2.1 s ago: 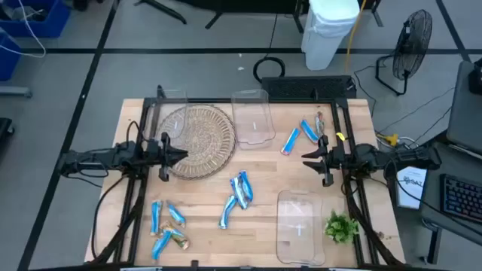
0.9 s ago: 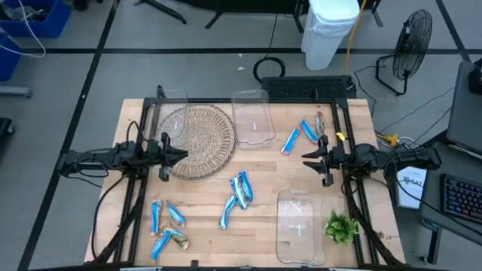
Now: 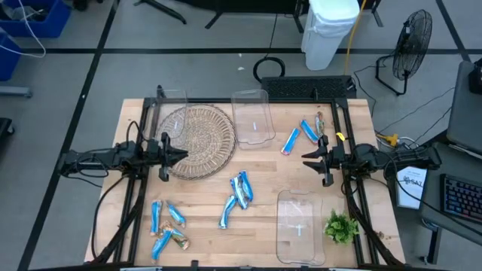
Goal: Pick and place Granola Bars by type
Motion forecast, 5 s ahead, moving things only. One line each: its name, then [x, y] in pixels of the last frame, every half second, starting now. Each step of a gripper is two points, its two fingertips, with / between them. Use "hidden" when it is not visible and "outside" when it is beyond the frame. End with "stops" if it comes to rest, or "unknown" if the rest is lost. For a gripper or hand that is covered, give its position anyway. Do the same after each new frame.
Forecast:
robot's right gripper: [303, 161]/[302, 157] [303, 161]/[302, 157] [303, 161]/[302, 157] [303, 161]/[302, 157] [303, 161]/[302, 157] [303, 161]/[303, 157] [303, 159]/[303, 155] [316, 117]/[320, 114] [311, 126]/[315, 124] [310, 137]/[317, 133] [312, 139]/[319, 135]

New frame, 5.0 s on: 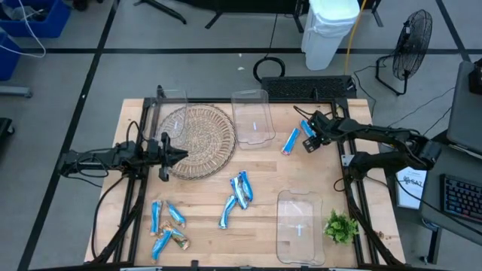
blue granola bar: [310, 132] [310, 131] [309, 130] [308, 129] [302, 120] [293, 125] [289, 132] [281, 127] [273, 122] [245, 115] [240, 121]
robot's right gripper: [312, 139]/[319, 135] [311, 136]/[315, 133] [312, 135]/[312, 135] [309, 133]/[309, 132] [304, 127]/[304, 127] [296, 130]/[296, 130] [292, 136]/[292, 136] [292, 136]/[292, 136] [274, 123]/[274, 122] [244, 112]/[244, 112] [238, 121]/[238, 121]

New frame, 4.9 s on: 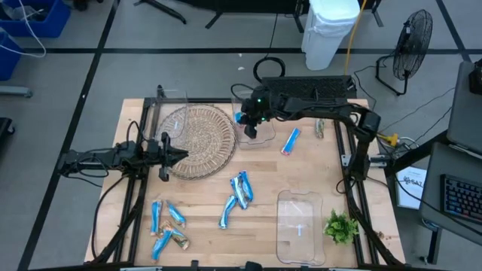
robot's right gripper: [238, 120]/[238, 119] [242, 120]/[242, 120] [242, 120]/[242, 120] [241, 121]/[242, 118] [241, 122]/[243, 117] [272, 106]/[276, 101] [312, 116]/[317, 113] [316, 125]/[321, 122] [313, 131]/[321, 127] [313, 132]/[322, 129] [316, 133]/[322, 131]

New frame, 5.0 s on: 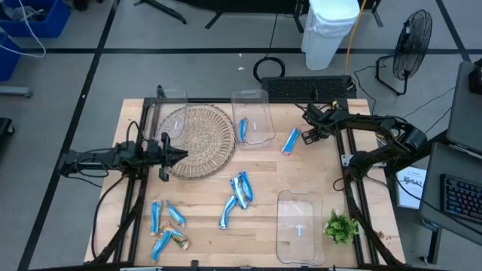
green and brown granola bar: hidden hidden [315, 125] [300, 123] [294, 124] [292, 127] [291, 130] [288, 131] [280, 132] [275, 133] [279, 146]
robot's right gripper: [316, 133]/[322, 131] [316, 129]/[316, 129] [316, 128]/[316, 128] [312, 123]/[312, 123] [308, 122]/[308, 121] [308, 121]/[308, 121] [308, 121]/[308, 121] [301, 121]/[301, 121] [290, 121]/[290, 121] [285, 119]/[285, 119] [284, 129]/[284, 129]

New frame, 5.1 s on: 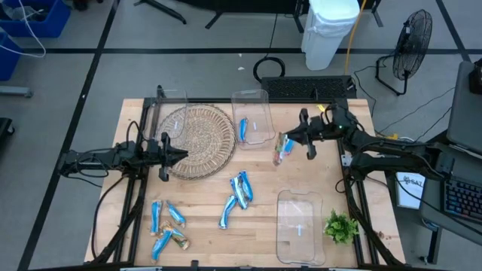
green and brown granola bar: [280, 148] [281, 150] [270, 137] [251, 116] [242, 111] [243, 109] [243, 109] [244, 108] [244, 110] [246, 113] [250, 114]
robot's right gripper: [285, 132]/[285, 132] [285, 134]/[285, 134] [274, 120]/[274, 120] [254, 94]/[254, 94] [246, 96]/[246, 96] [248, 94]/[248, 94] [249, 94]/[249, 93] [248, 95]/[249, 94] [247, 96]/[250, 93] [242, 103]/[246, 98] [251, 117]/[253, 112]

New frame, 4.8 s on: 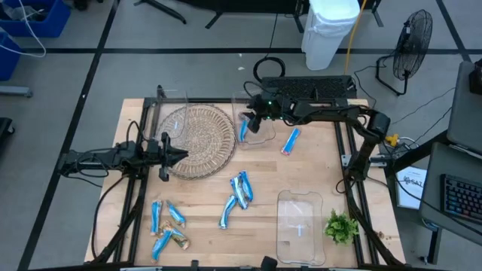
blue granola bar: [291, 141] [291, 141] [291, 141] [291, 141] [291, 141] [296, 140] [301, 140] [304, 140] [304, 140] hidden hidden
robot's right gripper: [244, 111]/[247, 105] [268, 130]/[271, 125] [285, 134]/[289, 130] [290, 135]/[296, 131] [286, 139]/[290, 136] [294, 144]/[294, 144] [308, 132]/[308, 132] [310, 130]/[310, 130] [303, 141]/[309, 137] [303, 147]/[312, 142] [305, 147]/[312, 144]

